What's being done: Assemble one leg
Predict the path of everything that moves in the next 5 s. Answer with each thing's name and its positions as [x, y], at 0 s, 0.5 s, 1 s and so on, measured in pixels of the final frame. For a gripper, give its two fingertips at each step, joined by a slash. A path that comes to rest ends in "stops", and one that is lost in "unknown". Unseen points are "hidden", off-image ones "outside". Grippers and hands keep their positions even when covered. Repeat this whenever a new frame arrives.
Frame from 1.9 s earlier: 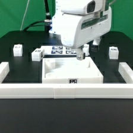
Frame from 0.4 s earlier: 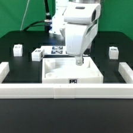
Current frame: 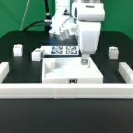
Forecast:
white square tabletop: [71, 71] [71, 71] [71, 71] [71, 71] [71, 72] [72, 72] [76, 72] [93, 73] [98, 74] stops
gripper: [84, 64]/[81, 57] [82, 63]/[79, 56] [74, 61]/[70, 54] [71, 68]/[68, 60] [71, 66]/[69, 61] [70, 64]/[70, 63] [73, 64]/[73, 63] [92, 66]/[92, 65] [97, 66]/[96, 66] [97, 69]/[96, 63] [98, 70]/[95, 62]

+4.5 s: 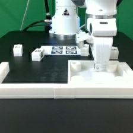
gripper: [97, 69]/[96, 63] [98, 70]/[95, 62] [97, 59]/[95, 52] [96, 55]/[95, 49] [91, 54]/[102, 49] [98, 51]/[117, 49] [104, 50]/[123, 50] [107, 50]/[125, 50] [103, 48]/[121, 48] [104, 46]/[122, 47] [105, 49]/[122, 50]

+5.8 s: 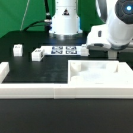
white table leg with tags: [112, 53] [112, 53] [112, 42] [114, 39] [115, 38] [117, 37] [118, 36] [119, 35] [118, 38] [120, 44] [123, 49]
gripper: [107, 52]/[117, 52] [108, 52]/[115, 52] [108, 41]/[116, 41] [110, 39]/[117, 39] [109, 37]/[117, 37] [112, 37]/[121, 36] [114, 34]/[123, 32] [113, 35]/[122, 34] [111, 38]/[121, 37] [109, 37]/[119, 37] [116, 47]/[126, 46]

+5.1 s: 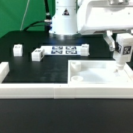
white table leg with tags: [123, 51] [123, 63] [123, 66] [123, 67] [124, 67] [124, 67] [124, 67] [124, 67] [123, 67] stops
gripper: [117, 49]/[127, 49] [117, 61]/[127, 59] [116, 66]/[126, 65] [113, 67]/[130, 65] [110, 67]/[132, 65] [113, 56]/outside [115, 60]/outside [113, 61]/outside [116, 62]/[132, 59] [119, 61]/[130, 59] [118, 61]/[130, 61]

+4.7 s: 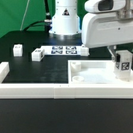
gripper: [119, 61]/[130, 59] [117, 60]/[129, 61] [118, 60]/[127, 62] [111, 59]/outside [112, 61]/outside [113, 61]/outside [120, 61]/[131, 60] [118, 60]/[130, 61] [119, 59]/[127, 62] [116, 58]/[130, 63] [112, 59]/outside

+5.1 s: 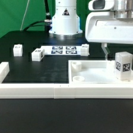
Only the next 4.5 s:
gripper: [112, 60]/outside [111, 61]/outside [117, 62]/[132, 61] [117, 62]/[129, 62] [116, 61]/[125, 63] [118, 61]/[122, 64] [115, 59]/[129, 65] [114, 60]/outside [112, 61]/outside [119, 62]/[131, 62]

